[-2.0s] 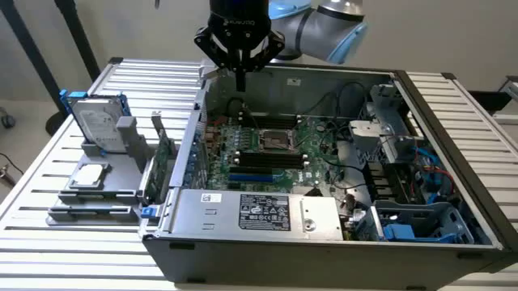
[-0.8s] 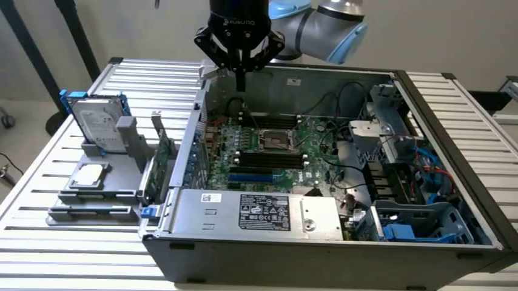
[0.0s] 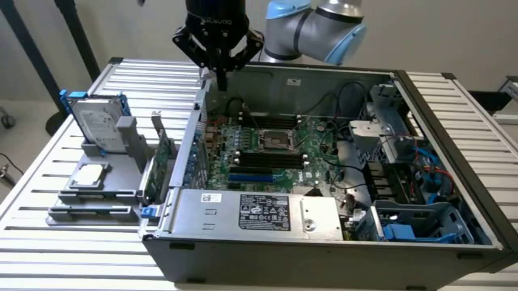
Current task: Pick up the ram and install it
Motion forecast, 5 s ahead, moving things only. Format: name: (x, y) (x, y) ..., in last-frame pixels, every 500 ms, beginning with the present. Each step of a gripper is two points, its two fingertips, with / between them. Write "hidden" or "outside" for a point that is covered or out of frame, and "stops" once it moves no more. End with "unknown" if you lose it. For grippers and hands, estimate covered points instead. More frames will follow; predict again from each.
gripper: (223, 88)/(223, 88) (209, 88)/(209, 88) (195, 89)/(195, 89) (181, 92)/(181, 92) (168, 95)/(168, 95) (156, 98)/(155, 98) (144, 101)/(144, 101) (134, 103)/(133, 103) (122, 106)/(122, 106) (111, 108)/(111, 108) (100, 110)/(99, 110)

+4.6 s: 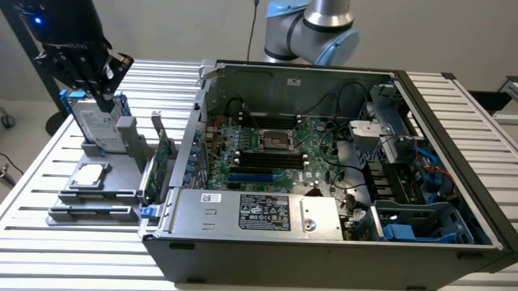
gripper: (109, 109)/(109, 109) (98, 111)/(97, 111) (87, 113)/(87, 113) (81, 116)/(81, 116) (77, 118)/(77, 118) (76, 118)/(76, 118) (74, 119)/(74, 119) (71, 121)/(70, 121) (66, 125)/(66, 125) (61, 130)/(60, 130) (59, 132)/(59, 132)

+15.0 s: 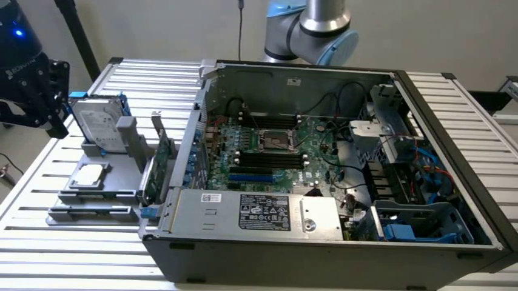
gripper: (60, 135)/(60, 135) (60, 136)/(60, 136) (60, 136)/(60, 136) (59, 137)/(59, 137) (57, 140)/(57, 141) (57, 143)/(56, 143) (59, 144)/(56, 148) (65, 144)/(53, 159) (68, 146)/(52, 168) (69, 152)/(54, 174) (71, 157)/(56, 179)

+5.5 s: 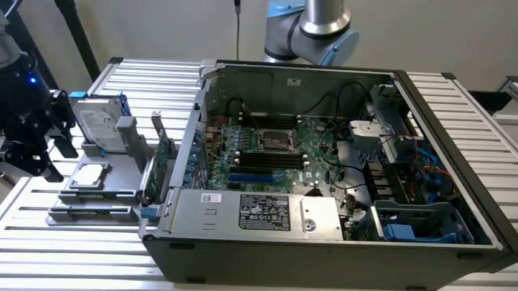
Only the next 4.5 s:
gripper: (71, 158)/(56, 180) (71, 158)/(56, 180) (71, 158)/(56, 180) (71, 158)/(56, 180) (69, 158)/(54, 180) (64, 159)/(49, 181) (65, 164)/(50, 186) (66, 170)/(52, 192) (68, 175)/(54, 197) (70, 179)/(56, 201)

